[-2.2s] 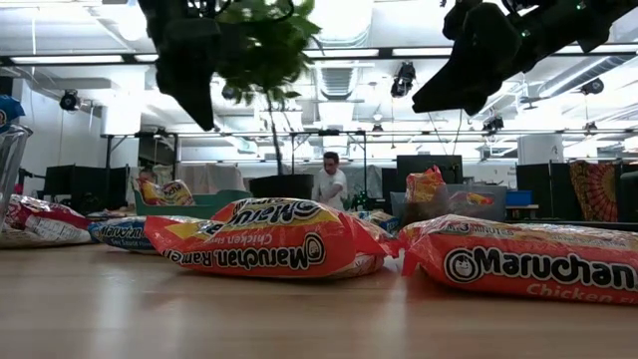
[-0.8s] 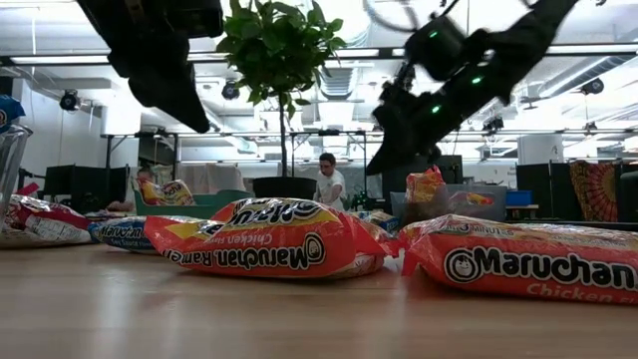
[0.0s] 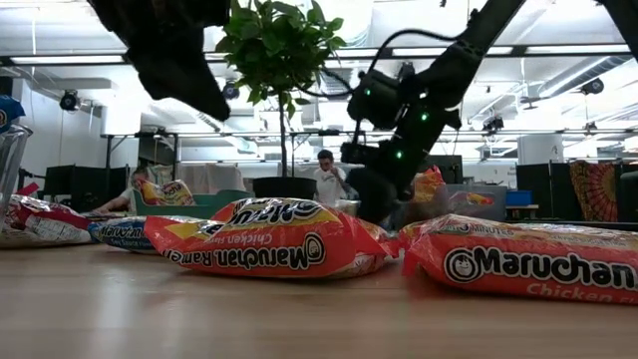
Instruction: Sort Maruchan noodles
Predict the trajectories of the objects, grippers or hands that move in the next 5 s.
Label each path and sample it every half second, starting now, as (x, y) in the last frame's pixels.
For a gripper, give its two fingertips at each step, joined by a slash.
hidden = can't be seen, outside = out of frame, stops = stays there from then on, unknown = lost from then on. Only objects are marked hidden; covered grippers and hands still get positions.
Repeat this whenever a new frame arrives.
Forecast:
blue soy sauce ramen packet: (359, 222) (348, 226) (343, 226) (340, 226) (337, 225) (334, 224) (333, 223) (333, 222) (332, 194) (323, 142) (278, 43)
robot's left gripper: (226, 117)/(226, 113) (269, 90)/(271, 86) (317, 146)/(323, 142) (312, 191)/(334, 181) (304, 204)/(333, 191) (300, 221)/(326, 208) (313, 223)/(334, 199) (337, 219)/(351, 205) (348, 195)/(348, 194) (338, 101)/(338, 100) outside
robot's right gripper: (366, 233)/(366, 233) (364, 202)/(364, 202) (392, 204)/(392, 204) (387, 231)/(387, 231) (391, 250)/(391, 250) (391, 251)/(391, 251) (388, 249)/(388, 248) (387, 247)/(387, 247) (389, 216)/(389, 216) (399, 101)/(399, 101) (385, 37)/(381, 58)

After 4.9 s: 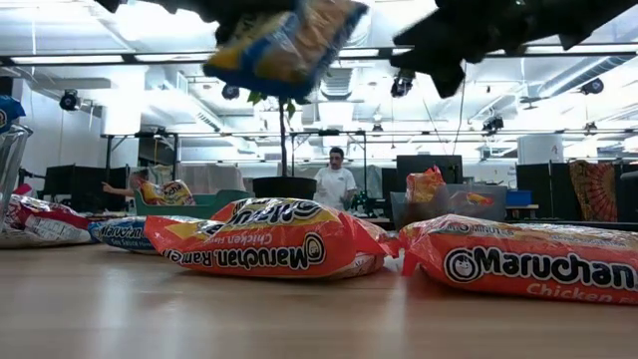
blue soy sauce ramen packet: (286, 43) (244, 42) (225, 46) (211, 44) (200, 43) hidden hidden hidden hidden hidden hidden
robot's left gripper: (293, 5)/(293, 5) (249, 3)/(248, 3) (239, 3)/(239, 3) (233, 3)/outside outside (192, 17)/(188, 3) (189, 21)/(185, 6) (188, 26)/(184, 12) (187, 23)/(182, 8) (186, 29)/(181, 14) (188, 34)/(183, 19)
robot's right gripper: (396, 46)/(393, 62) (320, 13)/(319, 48) (248, 16)/(259, 47) (245, 27)/(246, 29) (222, 17)/(222, 19) outside/(123, 2) outside outside/(1, 48) outside outside (143, 66)/(143, 66)

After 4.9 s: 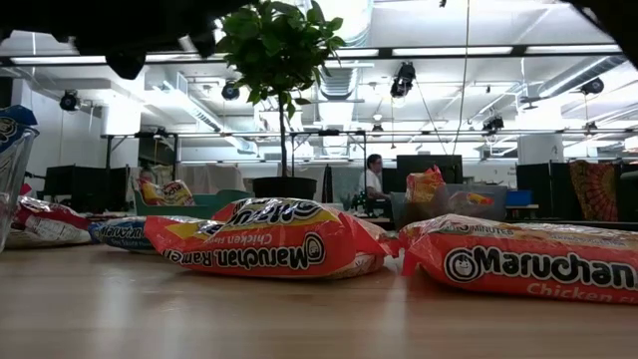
dark red ramen packet: (43, 221) (43, 221) (43, 221) (43, 221) (43, 221) (43, 221) (43, 221) (43, 221) (55, 220) stops
robot's left gripper: (187, 31)/(182, 17) (195, 38)/(191, 23) (197, 108)/(200, 97) (116, 158)/(121, 158) (111, 181)/(120, 185) (90, 199)/(101, 208) (89, 215)/(98, 229) (93, 220)/(96, 225) (132, 220)/(132, 220) (137, 186)/(139, 188) (101, 202)/(119, 221)
robot's right gripper: (109, 55)/(109, 55) (286, 104)/(286, 104) (370, 112)/(370, 112) (379, 33)/(379, 33) (409, 6)/(409, 6) (422, 19)/(422, 19) stops

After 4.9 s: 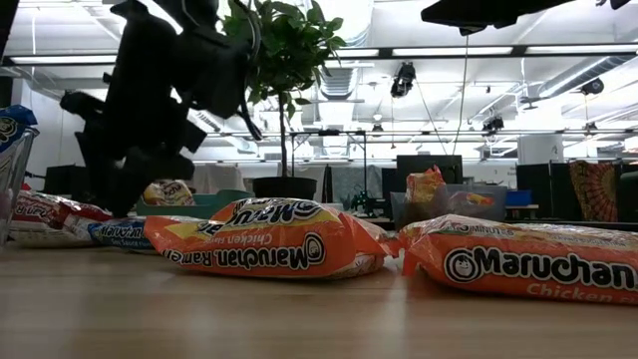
dark red ramen packet: (58, 219) (55, 219) (65, 218) (115, 206) (165, 174) (166, 134) (175, 113) (189, 141) (203, 168) (219, 182) (232, 195)
robot's left gripper: (100, 199)/(116, 215) (96, 208)/(113, 227) (107, 226)/(119, 239) (136, 226)/(136, 226) (187, 128)/(187, 128) (178, 89)/(178, 89) (177, 92)/(177, 92) (191, 119)/(191, 119) (203, 149)/(203, 149) (222, 174)/(222, 174) (231, 188)/(233, 187)
robot's right gripper: (424, 18)/(423, 18) (424, 18)/(424, 18) (423, 18)/(423, 18) (424, 19)/(424, 19) (429, 37)/(429, 37) (430, 41)/(430, 41) stops

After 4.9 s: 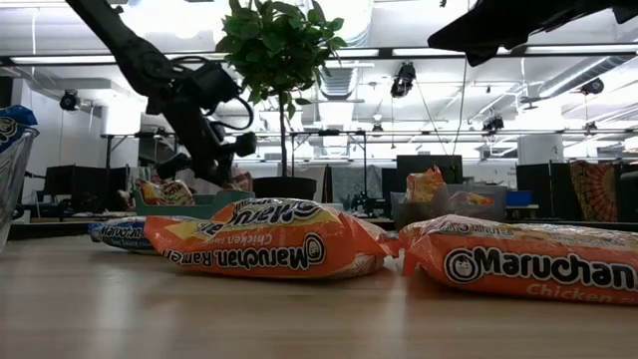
orange chicken ramen packet: (534, 259) (534, 259) (534, 259) (534, 259) (530, 257) (526, 254) (523, 252) (520, 248) (497, 231) (431, 224) (426, 225)
robot's left gripper: (231, 188)/(231, 188) (224, 176)/(234, 173) (227, 145)/(237, 139) (251, 111)/(258, 100) (299, 83)/(307, 73) (313, 64)/(319, 57) (311, 68)/(317, 62) (317, 76)/(321, 72) (320, 70)/(322, 67) (326, 68)/(326, 64) (374, 106)/(371, 107)
robot's right gripper: (431, 44)/(431, 44) (431, 44)/(431, 44) (430, 42)/(430, 42) (429, 32)/(429, 32) outside (551, 202)/(551, 202) (447, 220)/(447, 220) (492, 164)/(492, 164) (482, 260)/(482, 260) (409, 182)/(409, 182) (475, 142)/(475, 142)

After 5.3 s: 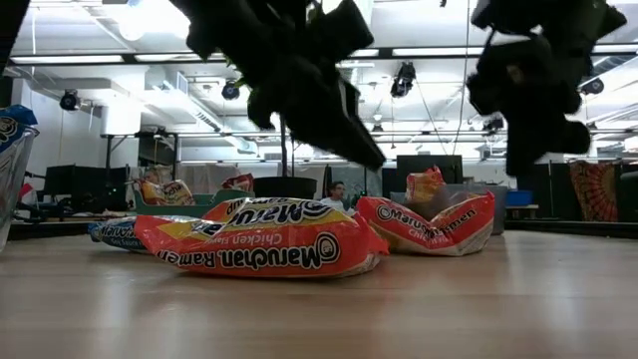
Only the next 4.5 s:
orange chicken ramen packet: (426, 225) (433, 229) (439, 232) (433, 227) (419, 215) (399, 157) (428, 114) (451, 136) (433, 172) (430, 197)
robot's left gripper: (380, 157)/(377, 160) (381, 211)/(381, 213) (373, 227)/(372, 229) (373, 227)/(372, 229) (359, 227)/(358, 229) (339, 141)/(337, 140) (309, 38)/(307, 36) (296, 25)/(294, 23) stops
robot's right gripper: (513, 170)/(513, 170) (490, 189)/(511, 211) (464, 201)/(496, 234) (412, 182)/(430, 222) (418, 195)/(420, 199) (410, 133)/(410, 135) (430, 96)/(431, 96) (450, 117)/(451, 117) (422, 159)/(423, 158) (429, 188)/(430, 188)

